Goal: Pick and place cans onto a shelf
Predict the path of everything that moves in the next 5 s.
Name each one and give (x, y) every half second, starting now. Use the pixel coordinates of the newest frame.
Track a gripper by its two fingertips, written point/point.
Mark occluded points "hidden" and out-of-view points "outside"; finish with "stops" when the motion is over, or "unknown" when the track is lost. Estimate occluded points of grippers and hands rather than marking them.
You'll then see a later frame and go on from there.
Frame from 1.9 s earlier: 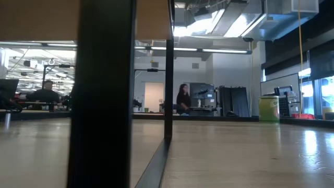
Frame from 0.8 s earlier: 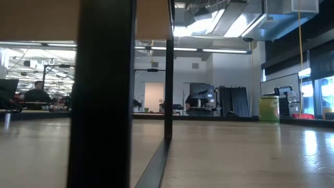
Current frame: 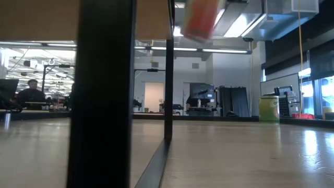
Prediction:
red and yellow apple can: (201, 14) (171, 2) hidden hidden (147, 23) (137, 66) (140, 86) (149, 95) (153, 103) stops
right gripper: outside outside outside outside (153, 4)/(156, 5) (144, 47)/(147, 48) (148, 69)/(150, 70) (157, 78)/(159, 78) (159, 84)/(162, 84) (150, 62)/(153, 63) outside

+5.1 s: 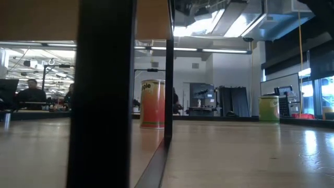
red and yellow apple can: (154, 104) (154, 104) (154, 104) (154, 104) (154, 104) (153, 89) (153, 65) (152, 41) hidden hidden hidden
left gripper: outside outside outside outside (141, 83)/(147, 84) (141, 68)/(146, 70) (141, 45)/(145, 46) (141, 21)/(144, 22) outside outside outside

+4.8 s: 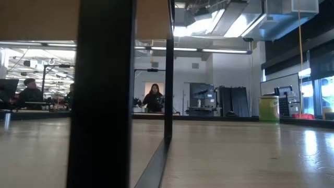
right gripper: outside outside outside outside outside outside outside (239, 46)/(241, 46) (247, 74)/(249, 74) (254, 86)/(257, 86) (260, 98)/(264, 98)

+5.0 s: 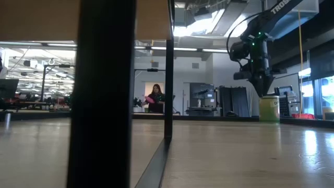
green and yellow can: (269, 109) (271, 109) (260, 101) (232, 70) (203, 39) (181, 15) hidden hidden hidden hidden hidden
right gripper: (260, 98)/(264, 98) (261, 100)/(264, 99) (252, 90)/(254, 90) outside outside outside outside outside outside outside outside

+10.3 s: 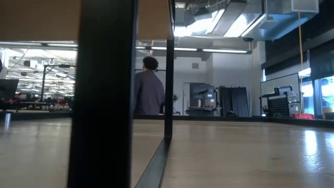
right gripper: outside outside outside outside outside (280, 7)/(282, 9) (278, 16)/(281, 17) (276, 27)/(280, 26) (273, 39)/(279, 35) (271, 46)/(275, 43) (272, 48)/(276, 45)

